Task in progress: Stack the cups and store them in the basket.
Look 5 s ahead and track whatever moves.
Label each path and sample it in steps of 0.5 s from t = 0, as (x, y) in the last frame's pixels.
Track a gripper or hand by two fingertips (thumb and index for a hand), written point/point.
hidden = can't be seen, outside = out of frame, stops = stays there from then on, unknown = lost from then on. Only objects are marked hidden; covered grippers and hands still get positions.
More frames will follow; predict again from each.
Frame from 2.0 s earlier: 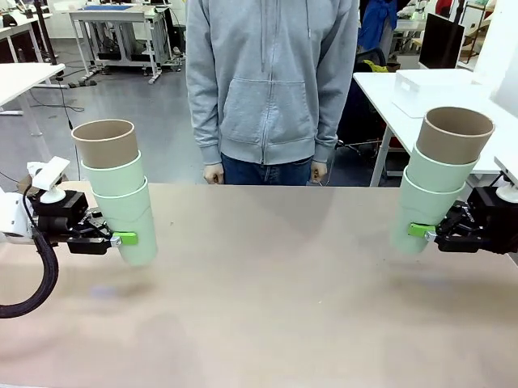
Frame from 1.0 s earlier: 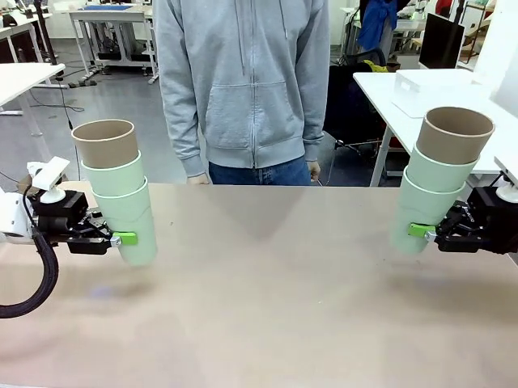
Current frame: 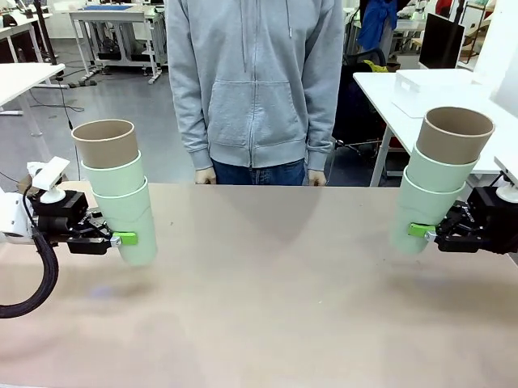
white plastic basket: (438, 92) (438, 92) (438, 92) (438, 92) (438, 92) (438, 92) (437, 92) (434, 90) (423, 73) (419, 72) (417, 76)
hand on the left: (214, 184)/(207, 188) (223, 185)/(217, 190) (254, 185)/(248, 191) (329, 150)/(325, 157) (385, 120)/(383, 127) (440, 89)/(441, 96) (483, 68)/(487, 75) (481, 82)/(483, 91) (460, 65)/(456, 78) (442, 66)/(437, 74) (426, 61)/(424, 74)
hand on the right: (312, 185)/(316, 188) (313, 172)/(317, 175) (313, 150)/(316, 152) outside outside outside (404, 69)/(402, 85) (399, 67)/(394, 80) outside (401, 42)/(401, 53) (418, 47)/(412, 56)

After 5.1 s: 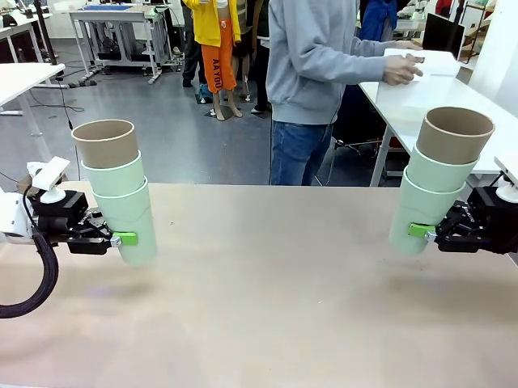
stack of green and brown cups: (436, 179) (436, 179) (436, 179) (436, 179) (436, 179) (436, 179) (436, 179) (436, 179) (436, 179) (436, 179) (437, 164)
white plastic basket: (417, 78) (370, 105) (323, 132) (294, 147) (276, 182) (274, 206) (276, 211) (278, 212) (280, 213) (276, 213) (275, 212)
hand on the left: (423, 60)/(422, 74) (336, 84)/(337, 100) (249, 108)/(253, 126) (216, 116)/(220, 129) (192, 145)/(198, 156) (184, 169)/(192, 179) (186, 172)/(194, 182) (188, 171)/(196, 181) (190, 170)/(197, 179) (191, 156)/(196, 167) (193, 151)/(197, 161)
hand on the right: (422, 48)/(415, 57) (397, 78)/(398, 86) (373, 108)/(381, 116) (363, 118)/(359, 126) (361, 151)/(351, 156) (363, 177)/(353, 179) (366, 184)/(354, 184) (369, 186)/(356, 187) (372, 189)/(357, 190) (369, 206)/(353, 207) (368, 213)/(351, 212)

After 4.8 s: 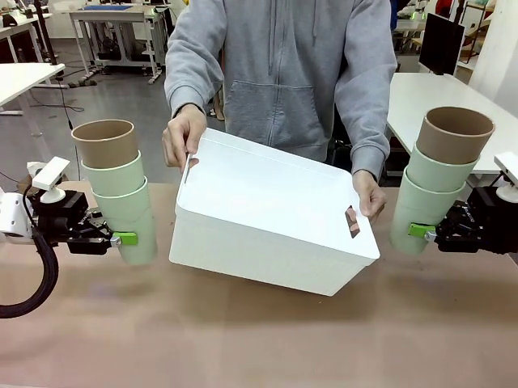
stack of green and brown cups: (436, 179) (438, 143) (372, 136) (299, 158) (288, 192) (283, 217) (271, 221) (278, 223) (284, 226) (287, 235) (286, 244)
hand on the left: (192, 152)/(196, 162) (195, 150)/(200, 159) (199, 149)/(203, 158) (202, 147)/(206, 155) (202, 147)/(205, 155) (203, 149)/(206, 158) (204, 149)/(207, 157) (204, 150)/(207, 158) (203, 152)/(207, 160) (205, 157)/(209, 164) (204, 157)/(208, 164)
hand on the right: (366, 213)/(350, 213) (371, 213)/(354, 211) (373, 212)/(357, 214) stops
robot's right gripper: (396, 202)/(406, 227) (404, 178)/(412, 199) (372, 150)/(369, 170) (318, 185)/(308, 211) (312, 208)/(304, 236) (307, 226)/(300, 254) (292, 232)/(285, 259) (290, 231)/(283, 260) (289, 223)/(283, 254) (306, 203)/(303, 234) (352, 162)/(351, 192)

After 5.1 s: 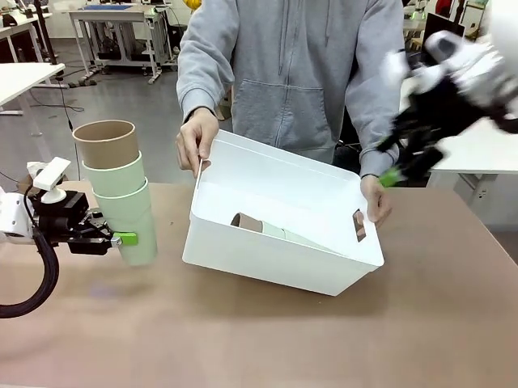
stack of green and brown cups: (120, 191) (120, 191) (120, 191) (120, 191) (120, 191) (120, 191) (120, 191) (120, 191) (120, 184) (139, 117) (223, 91)
stack of green and brown cups: (286, 246) (292, 239) (303, 234) (299, 235) (296, 234) (298, 232) (286, 237) (274, 242) (265, 242) stops
white plastic basket: (282, 213) (289, 210) (298, 209) (294, 209) (291, 209) (297, 205) (297, 205) (297, 205) (294, 204) stops
hand on the left: (204, 157)/(208, 164) (201, 161)/(207, 168) (203, 170)/(211, 175) (199, 171)/(208, 176) (194, 173)/(204, 179) (195, 183)/(207, 188) (195, 190)/(207, 194) (195, 197)/(208, 200) stops
hand on the right: (373, 219)/(357, 216) (383, 202)/(369, 202) (394, 188)/(380, 188) (390, 189)/(377, 189) (389, 183)/(376, 184) (393, 166)/(382, 168) (390, 161)/(380, 162) (387, 155)/(378, 157) (383, 152)/(374, 153) stops
robot's left gripper: (138, 238)/(150, 214) (138, 238)/(150, 213) (138, 238)/(150, 214) (138, 238)/(150, 214) (138, 238)/(150, 214) (138, 238)/(150, 214) (138, 238)/(150, 214) (138, 238)/(150, 214) (137, 232)/(149, 208) (148, 167)/(156, 146) (213, 154)/(212, 132)
robot's right gripper: (375, 155)/(376, 184) outside outside outside stops

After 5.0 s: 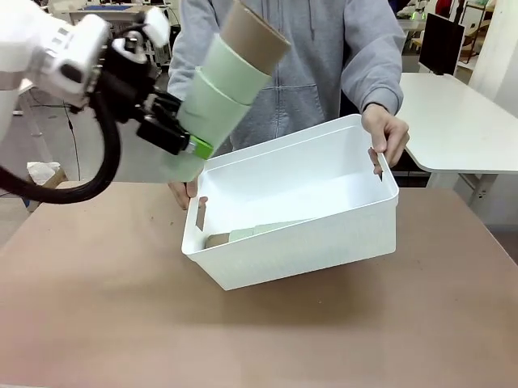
stack of green and brown cups: (223, 91) (255, 119) (276, 143) (279, 161) (281, 175) (291, 183) (282, 191) (277, 200) (276, 207) (277, 206) (272, 199)
stack of green and brown cups: (262, 240) (260, 238) (259, 235) (258, 232) (259, 230) (265, 230) (263, 232) (262, 234) (263, 235) (264, 233) (260, 223)
hand on the left: (192, 196)/(205, 200) (190, 193)/(203, 197) (190, 190)/(202, 195) (190, 187)/(202, 192) (192, 186)/(204, 191) (197, 187)/(208, 191) (196, 189)/(208, 194) (196, 191)/(207, 196) (196, 191)/(208, 197) (198, 185)/(209, 190) (198, 160)/(207, 169)
hand on the right: (380, 150)/(372, 152) (377, 149)/(368, 151) (375, 148)/(367, 150) (374, 146)/(366, 148) (374, 145)/(366, 147) (378, 145)/(370, 147) (376, 152)/(368, 153) (376, 156)/(368, 157) (378, 157)/(370, 159) (385, 161)/(375, 162) (391, 171)/(378, 175)
robot's left gripper: (213, 154)/(212, 132) (237, 168)/(233, 148) (260, 186)/(253, 164) (258, 199)/(251, 177) (261, 208)/(253, 186) (272, 214)/(264, 193) (272, 217)/(265, 192) (267, 213)/(263, 189) (259, 190)/(256, 166) (193, 137)/(197, 112) (40, 89)/(63, 65)

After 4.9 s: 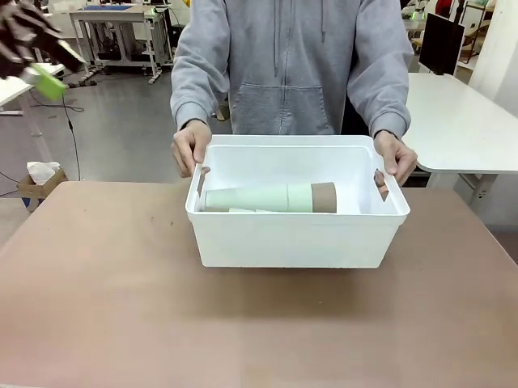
stack of green and brown cups: (273, 200) (270, 196) (271, 192) (275, 181) (276, 160) (272, 142) (267, 130) (310, 114) (354, 99) (383, 82) hidden
white plastic basket: (294, 200) (291, 196) (292, 192) (297, 181) (296, 159) (290, 142) (285, 132) (325, 116) (363, 99) (388, 81) (406, 74)
hand on the left: (198, 161)/(207, 170) (196, 158)/(205, 166) (197, 154)/(205, 163) (203, 143)/(211, 153) (208, 123)/(216, 133) (213, 109)/(220, 119) (215, 101)/(221, 111) (274, 99)/(273, 107) (338, 96)/(330, 102) (384, 78)/(375, 84) (418, 71)/(410, 78)
hand on the right: (392, 172)/(378, 175) (389, 168)/(376, 171) (390, 162)/(377, 166) (392, 149)/(379, 154) (383, 127)/(372, 133) (366, 111)/(358, 118) (352, 103)/(346, 109) (372, 80)/(363, 89) (390, 59)/(380, 69) (401, 43)/(393, 53) (401, 42)/(394, 51)
robot's left gripper: (64, 94)/(84, 69) (8, 93)/(32, 69) (14, 93)/(37, 68) stops

